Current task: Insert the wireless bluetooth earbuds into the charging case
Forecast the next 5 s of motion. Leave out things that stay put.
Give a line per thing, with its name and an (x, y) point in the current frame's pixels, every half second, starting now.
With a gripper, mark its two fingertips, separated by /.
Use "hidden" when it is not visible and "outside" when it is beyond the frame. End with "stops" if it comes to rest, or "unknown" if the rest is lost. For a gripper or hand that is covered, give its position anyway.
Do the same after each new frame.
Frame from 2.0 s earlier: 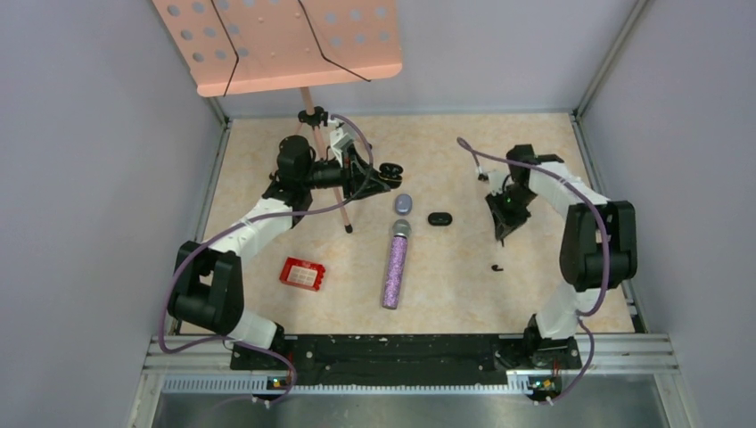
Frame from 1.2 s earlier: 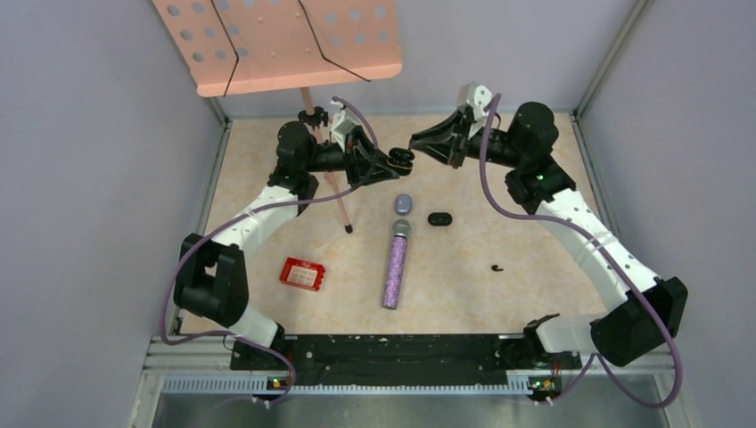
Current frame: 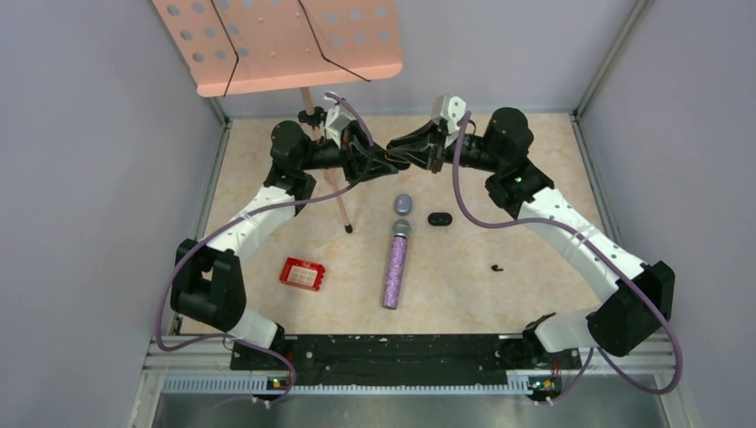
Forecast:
robot's left gripper: (399, 161)/(399, 167) (398, 160)/(399, 166) (398, 159)/(398, 165) (397, 156)/(398, 163) (396, 158)/(397, 164) (396, 158)/(397, 164) (392, 164)/(393, 170) (390, 164)/(391, 170) (388, 164)/(389, 170) (387, 166)/(388, 171) (382, 170)/(383, 176)
robot's right gripper: (388, 148)/(389, 144) (389, 148)/(390, 145) (388, 162)/(391, 148) (394, 150)/(399, 133) (393, 147)/(399, 131) (399, 147)/(407, 130) (469, 205)/(472, 200) (499, 268)/(501, 259) (504, 283)/(506, 273) (486, 265)/(487, 258) (489, 261)/(490, 253)

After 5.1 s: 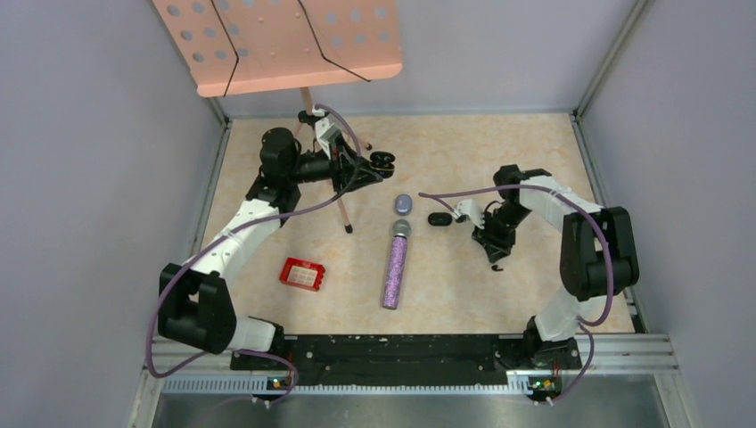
black charging case: (383, 163) (381, 163) (380, 163) (380, 164) (380, 165) (379, 169) (378, 169) (378, 169) (378, 166) (382, 159) (399, 146)
black earbud: (496, 268) (496, 268) (497, 265) (498, 263) (498, 263) (499, 262) (500, 262) (500, 264) (495, 255) (481, 228) (443, 160)
robot's left gripper: (380, 170)/(382, 176) (379, 170)/(381, 175) (379, 170)/(381, 175) (378, 171)/(380, 176) (378, 172)/(380, 177) (376, 176)/(378, 181) (375, 176)/(378, 181) (375, 176)/(377, 181) (375, 176)/(377, 181) (380, 169)/(383, 174) (397, 155)/(402, 160)
robot's right gripper: (491, 261)/(492, 253) (492, 265)/(493, 255) (493, 265)/(493, 257) (489, 258)/(492, 255) (490, 251)/(494, 241) (503, 258)/(498, 247) (502, 265)/(497, 256) (503, 268)/(498, 260) (499, 265)/(497, 261) (484, 213)/(484, 210) (443, 152)/(445, 149)

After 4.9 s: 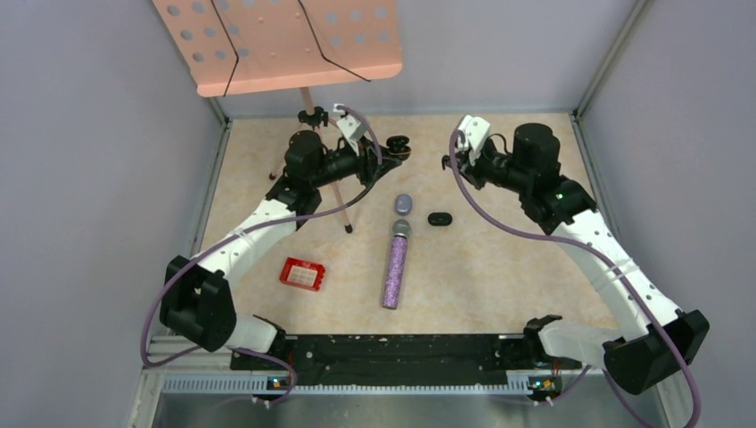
black earbud: (445, 163) (429, 140) (415, 128) hidden hidden hidden hidden hidden hidden hidden (420, 197)
robot's right gripper: (447, 160)/(449, 158) (427, 130)/(429, 128) (417, 128)/(419, 125) (414, 129)/(416, 126) (417, 129)/(419, 126) (417, 128)/(419, 126) (415, 133)/(417, 130) (417, 131)/(419, 128) (415, 138)/(419, 133) (410, 158)/(415, 147) (425, 141)/(435, 115)

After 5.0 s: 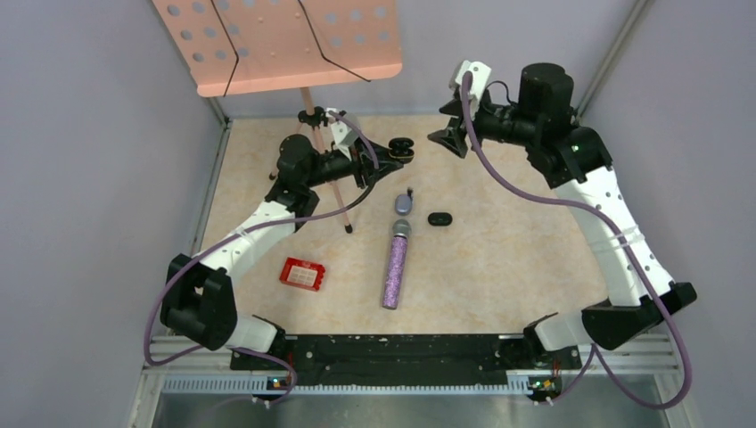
black charging case: (402, 149) (399, 158) (390, 159) (390, 163) (389, 164) (389, 164) (389, 163) (389, 163) (389, 163) (399, 149) (406, 134)
black earbud: (410, 192) (544, 265) (576, 271) (576, 271) hidden hidden hidden hidden (566, 245) (509, 175) (451, 127)
robot's left gripper: (400, 156)/(403, 163) (396, 164)/(398, 170) (388, 165)/(391, 171) (387, 170)/(391, 176) (387, 170)/(390, 176) (386, 171)/(390, 177) (386, 170)/(390, 176) (386, 170)/(389, 176) (386, 170)/(389, 176) (394, 160)/(398, 166) (407, 141)/(411, 147)
robot's right gripper: (428, 135)/(438, 112) (432, 185)/(439, 166) (536, 198)/(553, 192) (570, 260)/(584, 253) (570, 267)/(579, 259) (572, 268)/(579, 262) (573, 269)/(579, 263) (571, 274)/(577, 269) (568, 270)/(571, 267) (525, 153)/(530, 151) (443, 125)/(447, 122)

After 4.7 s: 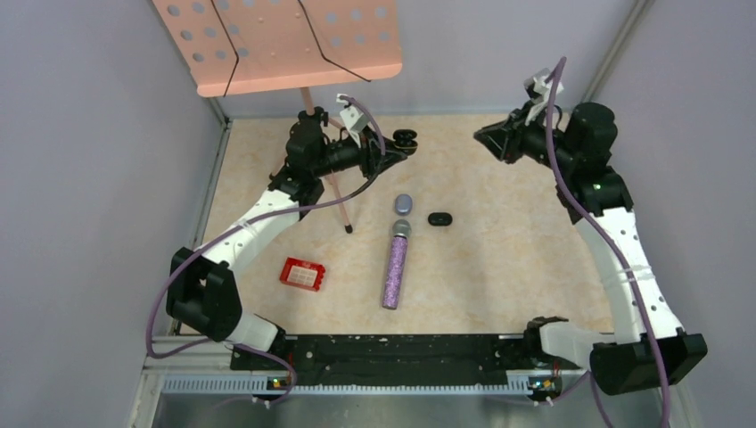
black charging case: (405, 141) (406, 130) (406, 127) (405, 127) (404, 128) (404, 127) (404, 129) (403, 135) (404, 146) (406, 157) (417, 176)
black earbud: (476, 135) (434, 122) (418, 118) (414, 120) (413, 122) (411, 124) hidden hidden hidden hidden hidden
robot's left gripper: (403, 148)/(406, 154) (406, 136)/(410, 142) (407, 134)/(411, 140) (406, 134)/(410, 139) (405, 135)/(409, 140) (404, 134)/(408, 139) (402, 136)/(406, 142) (402, 141)/(406, 147) (404, 156)/(406, 163) (405, 163)/(406, 171) (410, 164)/(411, 170)
robot's right gripper: (477, 132)/(481, 129) (434, 118)/(438, 115) (415, 114)/(419, 111) (413, 117)/(418, 114) (413, 119)/(417, 116) (411, 123)/(415, 120) (407, 127)/(411, 125) (419, 130)/(432, 115) (426, 145)/(432, 129) (405, 171)/(405, 148) (430, 174)/(440, 146)

